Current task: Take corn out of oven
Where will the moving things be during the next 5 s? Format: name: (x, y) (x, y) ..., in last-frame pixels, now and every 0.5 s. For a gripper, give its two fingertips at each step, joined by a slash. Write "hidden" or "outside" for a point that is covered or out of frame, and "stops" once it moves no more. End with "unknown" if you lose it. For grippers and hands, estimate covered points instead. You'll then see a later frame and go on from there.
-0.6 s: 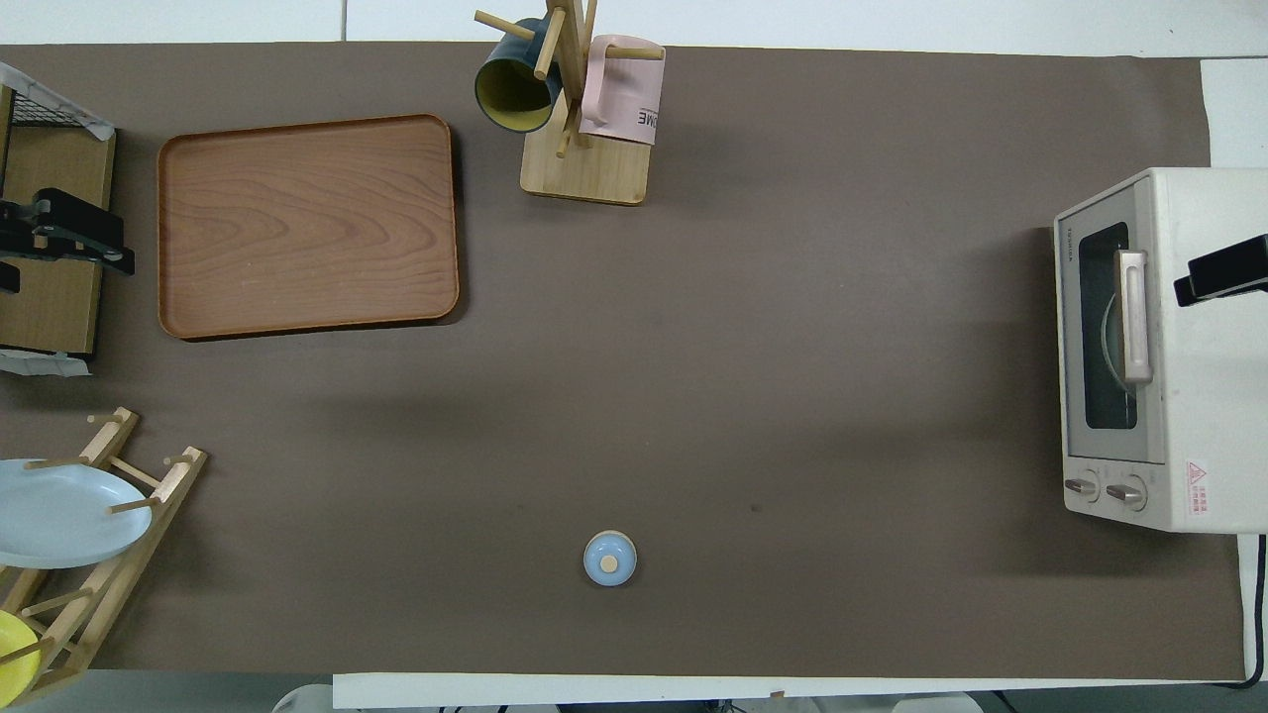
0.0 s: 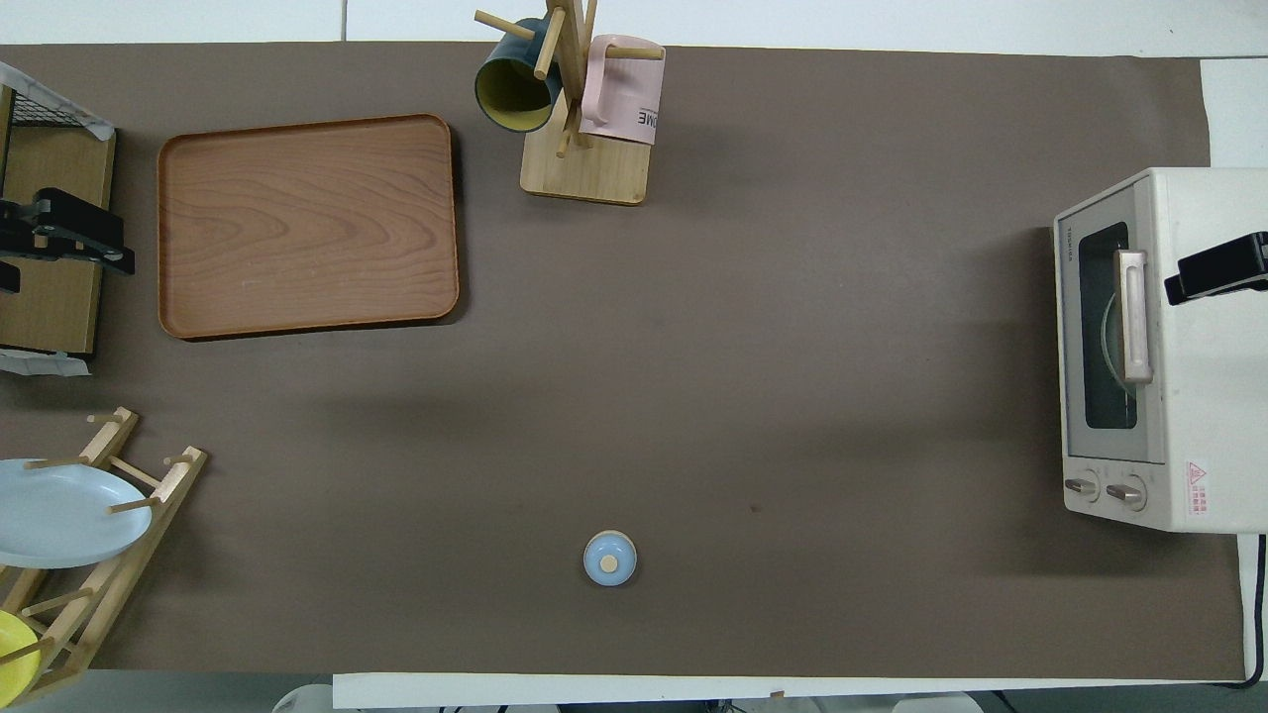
oven door with glass window: (1107, 323) (1107, 323) (1107, 323) (1107, 323) (1056, 329) (1000, 337) stops
light green plate: hidden hidden hidden hidden hidden (1096, 347) (1088, 343) hidden hidden (807, 319) (612, 341)
yellow corn cob: hidden hidden hidden hidden hidden (1106, 349) hidden hidden hidden (826, 315) (624, 343)
robot's right gripper: outside/(1177, 291) (1159, 277)/(1132, 282) (1120, 302)/(1120, 302) (1131, 304)/(1130, 304) (962, 300)/(961, 300) (904, 283)/(886, 285) (1032, 307)/(979, 304) (1026, 324)/(983, 325) (965, 324)/(962, 324) (719, 304)/(716, 304) (539, 325)/(537, 325)

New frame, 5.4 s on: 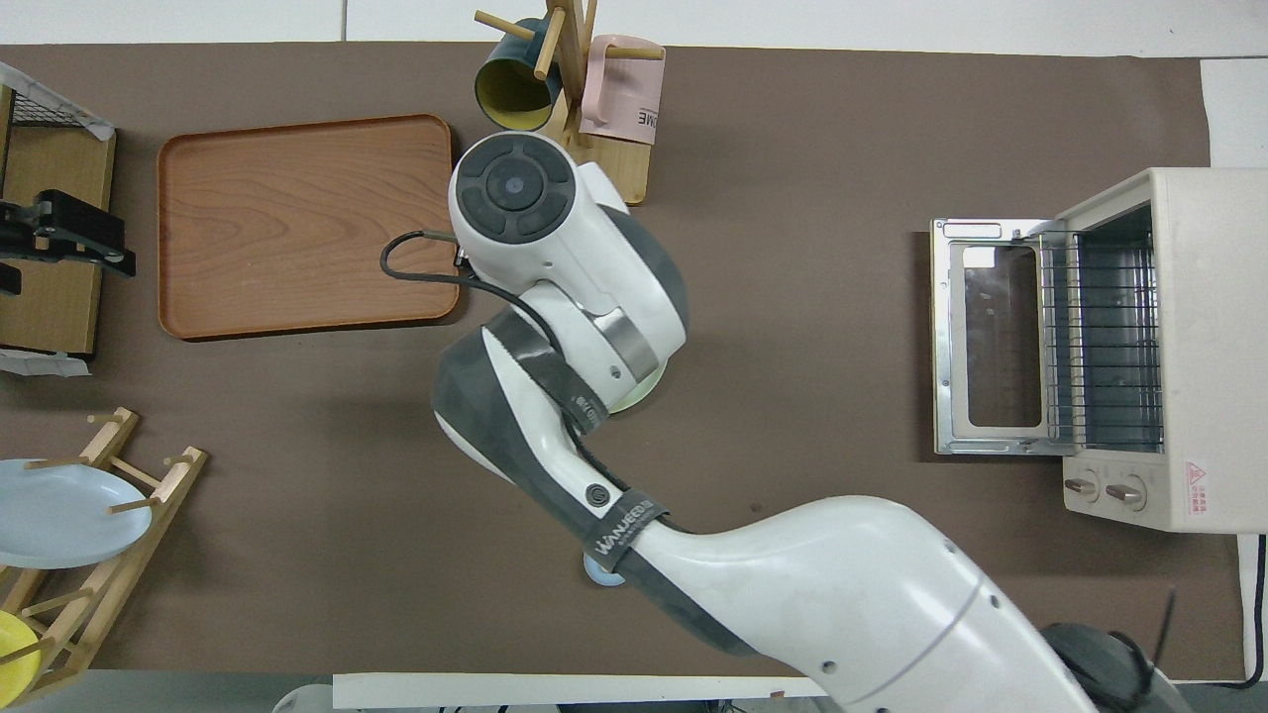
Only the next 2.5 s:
oven door with glass window: (999, 337) (999, 337) (999, 337) (999, 337) (1010, 333) (1105, 323)
yellow corn cob: hidden (604, 339) (603, 339) (600, 341) (530, 303) (303, 224)
robot's left gripper: (121, 263)/(13, 281) (406, 291)/(326, 318) (590, 306)/(524, 335) (603, 312)/(564, 330) (511, 263)/(471, 277) (314, 199)/(272, 203)
robot's right gripper: (558, 283)/(522, 275) (836, 250)/(831, 250) (887, 307)/(887, 307) (911, 325)/(910, 325) (936, 323)/(935, 323) (1087, 293)/(1078, 295)

